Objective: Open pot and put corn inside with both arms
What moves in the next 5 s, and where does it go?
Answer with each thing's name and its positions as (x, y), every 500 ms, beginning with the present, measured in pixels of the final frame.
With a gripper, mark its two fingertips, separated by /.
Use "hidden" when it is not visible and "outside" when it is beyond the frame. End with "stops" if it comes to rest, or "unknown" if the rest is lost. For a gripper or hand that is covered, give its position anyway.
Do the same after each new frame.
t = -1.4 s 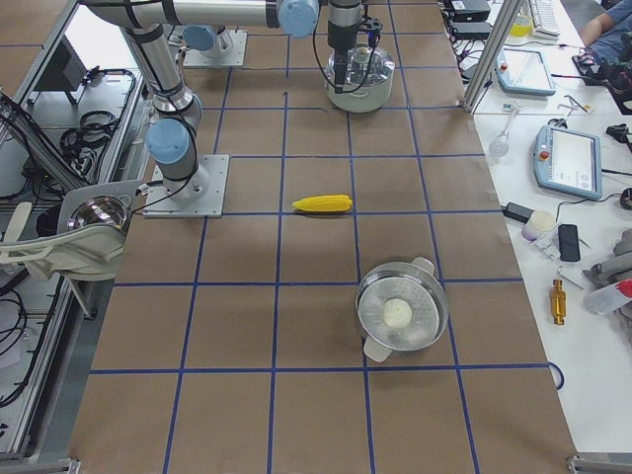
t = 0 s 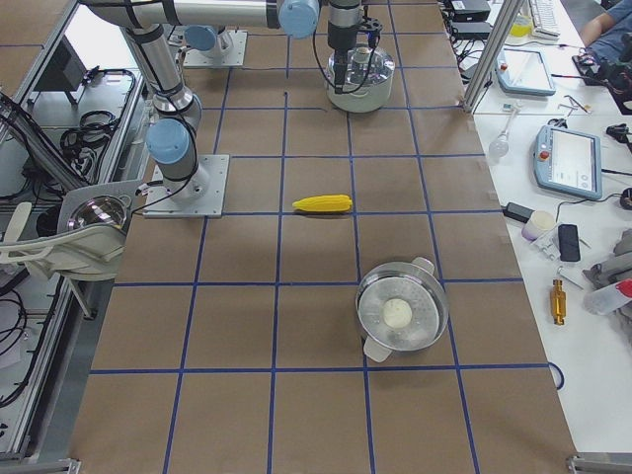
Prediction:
yellow corn cob: (323, 204) (323, 204) (323, 204) (323, 204) (323, 204) (323, 204) (323, 204) (323, 204) (323, 204) (324, 204) (343, 187)
left gripper: (339, 92)/(339, 86) (339, 92)/(339, 86) (345, 98)/(345, 93) (350, 113)/(350, 107) (346, 158)/(346, 150) (333, 196)/(333, 187) (330, 207)/(330, 197) (331, 212)/(331, 202) (335, 212)/(335, 202) (339, 210)/(339, 202) (358, 192)/(358, 185)
right gripper: outside outside outside outside outside (365, 32)/(365, 26) (367, 47)/(367, 41) (368, 57)/(368, 50) (366, 60)/(366, 53) stops

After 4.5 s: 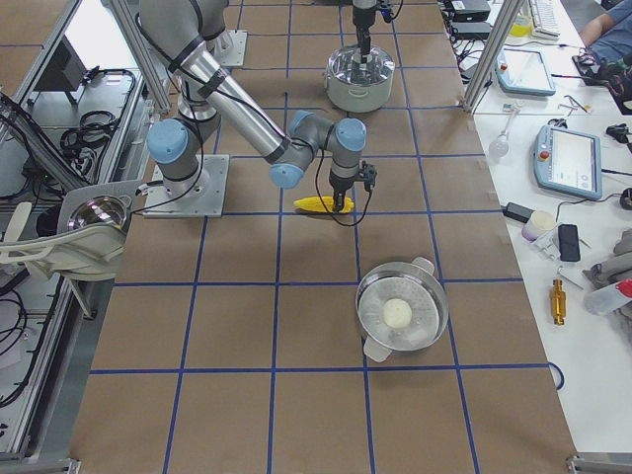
yellow corn cob: (324, 204) (343, 187) (359, 138) (372, 91) (368, 78) (364, 64) (362, 67) (362, 78) stops
glass pot lid: (360, 63) (361, 62) (357, 46) (354, 32) hidden hidden hidden (345, 30) stops
left gripper: (339, 210)/(339, 202) (359, 192)/(359, 184) (374, 142)/(374, 135) (385, 95)/(385, 88) (381, 82)/(381, 75) (376, 68)/(376, 61) (377, 67)/(377, 59) (381, 72)/(381, 64) (368, 79)/(368, 72) (355, 86)/(355, 80) (343, 93)/(343, 87)
right gripper: (363, 60)/(363, 55) (363, 59)/(363, 54) (360, 43)/(360, 38) (356, 27)/(356, 22) (351, 22)/(351, 17) (347, 17)/(347, 13) (346, 20)/(346, 15) (346, 26)/(346, 21) stops

